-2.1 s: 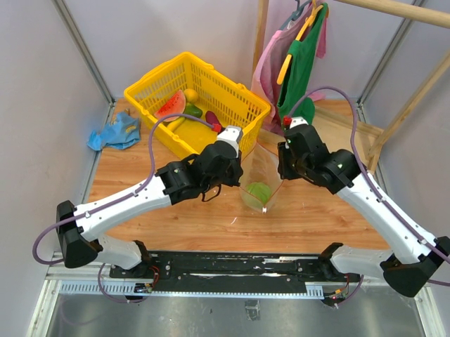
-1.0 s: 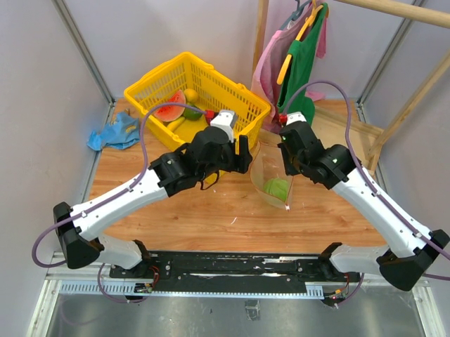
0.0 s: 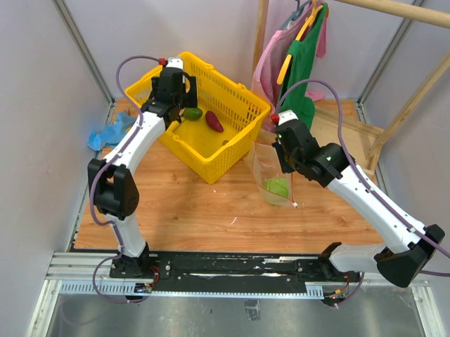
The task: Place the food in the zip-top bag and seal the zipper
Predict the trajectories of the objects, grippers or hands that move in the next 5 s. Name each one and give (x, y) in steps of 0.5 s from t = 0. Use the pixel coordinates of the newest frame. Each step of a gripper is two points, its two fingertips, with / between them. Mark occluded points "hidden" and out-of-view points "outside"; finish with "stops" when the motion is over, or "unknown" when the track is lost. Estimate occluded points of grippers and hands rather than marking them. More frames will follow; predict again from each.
clear zip-top bag: (271, 173) (271, 173) (271, 173) (271, 173) (271, 175) (271, 176) (271, 176) (271, 176) (271, 176) (275, 176) (283, 175)
light green cabbage: (276, 190) (277, 190) (277, 190) (277, 190) (276, 190) (276, 190) (276, 190) (276, 190) (276, 190) (280, 190) (288, 188)
watermelon slice: hidden hidden hidden hidden (169, 124) (172, 123) (180, 128) (187, 132) (195, 138) (199, 143) (200, 146)
yellow banana: (174, 124) (174, 124) (174, 125) (177, 130) (189, 142) (190, 144) (190, 143) (191, 144) (193, 148) (193, 151) (191, 151)
robot's left gripper: (165, 98)/(190, 97) (166, 100)/(188, 99) (164, 97)/(185, 98) (170, 107)/(178, 108) (170, 112)/(173, 112) (159, 110)/(178, 110) (163, 122)/(182, 120) (171, 130)/(189, 126) (182, 133)/(198, 130) (195, 130)/(199, 129) (188, 134)/(204, 132)
robot's right gripper: (285, 160)/(285, 160) (284, 161)/(284, 160) (283, 161)/(284, 161) (283, 161)/(284, 161) (283, 162)/(284, 162) (283, 163)/(283, 163) (283, 163)/(283, 163) (282, 163)/(283, 162) (282, 163)/(282, 163) (285, 162)/(286, 162) (302, 160)/(303, 160)

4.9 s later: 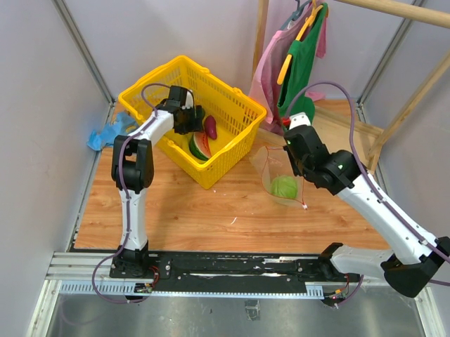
clear zip-top bag: (280, 176) (290, 175) (290, 175) (289, 174) (288, 174) (288, 174) (286, 174) stops
light green cabbage: (284, 189) (296, 188) (295, 189) (295, 189) (294, 189) stops
purple sweet potato: (210, 127) (212, 127) (214, 127) (216, 128) (217, 128) stops
robot's left gripper: (189, 132)/(203, 131) (189, 146)/(207, 145) (192, 146)/(208, 145) (192, 147)/(210, 146) (193, 144)/(211, 144) (193, 143)/(210, 143) (192, 136)/(210, 136) (201, 121)/(201, 121) (196, 126)/(210, 126) (193, 124)/(211, 133) (198, 134)/(211, 147)
robot's right gripper: (300, 160)/(300, 160) (311, 159)/(311, 159) (304, 161)/(304, 161) (301, 161)/(302, 160) (300, 160)/(301, 160) (299, 160)/(300, 160) (299, 159)/(300, 159) (297, 159)/(298, 159) (291, 159)/(292, 158) stops

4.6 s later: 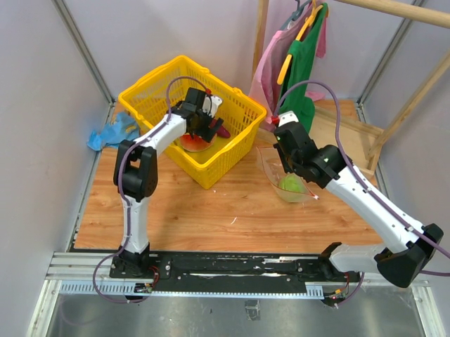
clear zip-top bag: (283, 173) (283, 173) (283, 175) (283, 174) (282, 174) (275, 173) (267, 174) stops
light green cabbage: (291, 187) (291, 187) (291, 187) (290, 187) (290, 187) (285, 187) (271, 188) (266, 189) stops
watermelon slice: (196, 140) (195, 141) (194, 143) (193, 135) (196, 123) (208, 114) (233, 130) (247, 141) (258, 156) (261, 165) (260, 176)
robot's left gripper: (195, 127)/(211, 138) (198, 136)/(211, 149) (202, 140)/(209, 148) (202, 129)/(212, 135) (202, 108)/(214, 110) (214, 92)/(224, 94) (241, 114)/(249, 122) (255, 127)/(259, 141) (268, 145)/(270, 161) (271, 155)/(273, 171) (269, 158)/(272, 176)
robot's right gripper: (289, 159)/(290, 159) (290, 159)/(290, 159) (290, 159)/(291, 159) (292, 158)/(293, 158) (292, 158)/(293, 158) (282, 158)/(283, 158) (277, 158)/(278, 157) (273, 158)/(274, 158) stops

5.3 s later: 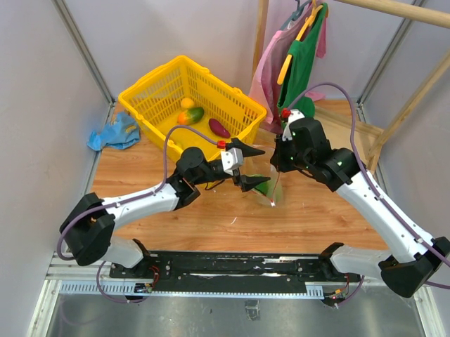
clear zip-top bag: (264, 176) (264, 176) (263, 176) (266, 174) (268, 172) (268, 174) (269, 175) (271, 175) (274, 176) (275, 177) (271, 179)
light green cabbage: (269, 192) (269, 192) (269, 192) (267, 191) (266, 190) (267, 191) (270, 191) (274, 189) (281, 190) (285, 193) (278, 196)
watermelon slice: (258, 185) (258, 186) (258, 187) (262, 191) (265, 194) (265, 194) (265, 193) (265, 192) (268, 189) (270, 188) (267, 189)
robot's left gripper: (265, 154)/(271, 178) (247, 149)/(258, 167) (238, 163)/(246, 167) (247, 170)/(247, 170) (257, 170)/(257, 170) (258, 170)/(258, 170) (260, 166)/(260, 166) (259, 169)/(259, 169) (256, 181)/(256, 181) (256, 176)/(256, 176) (258, 174)/(258, 174)
robot's right gripper: (271, 160)/(272, 160) (272, 160)/(273, 160) (273, 160)/(273, 160) (275, 160)/(275, 160) (286, 157)/(290, 156) (288, 177)/(298, 176) (288, 188)/(289, 188) (290, 169)/(291, 169) (285, 164)/(286, 163) (295, 167)/(296, 167) (285, 182)/(286, 182)

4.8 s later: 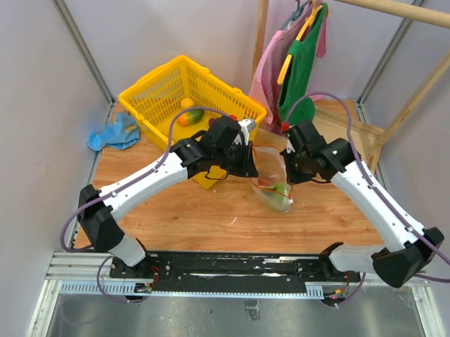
watermelon slice: (268, 190) (265, 189) (262, 185) (259, 179) (259, 176) stops
robot's left gripper: (258, 175)/(258, 175) (257, 173)/(257, 173) (255, 172)/(255, 172) (251, 168)/(251, 168) (246, 166)/(250, 167) (216, 131)/(234, 135) (184, 106)/(207, 113) (179, 111)/(199, 119) (182, 110)/(199, 119) (191, 119)/(202, 125) (191, 122)/(202, 128)
robot's right gripper: (289, 181)/(289, 180) (283, 172)/(293, 169) (284, 163)/(285, 162) (292, 159)/(293, 159) (289, 159)/(290, 159) (287, 157)/(288, 157) (284, 155)/(285, 155) stops

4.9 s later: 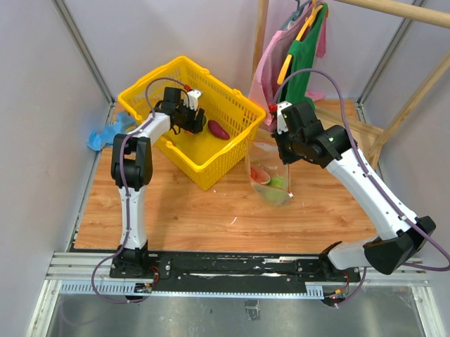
green and orange mango: (195, 124) (193, 110) (220, 119) (248, 150) (266, 171) (262, 175) (262, 174) (267, 171) (274, 169) stops
robot's left gripper: (191, 123)/(202, 129) (189, 111)/(200, 117) (214, 117)/(224, 130) (244, 147)/(251, 164) (258, 170)/(270, 181) (257, 180)/(272, 185) (254, 172)/(271, 176) (255, 170)/(274, 175) (253, 162)/(274, 167) (211, 136)/(233, 136) (191, 132)/(213, 128)

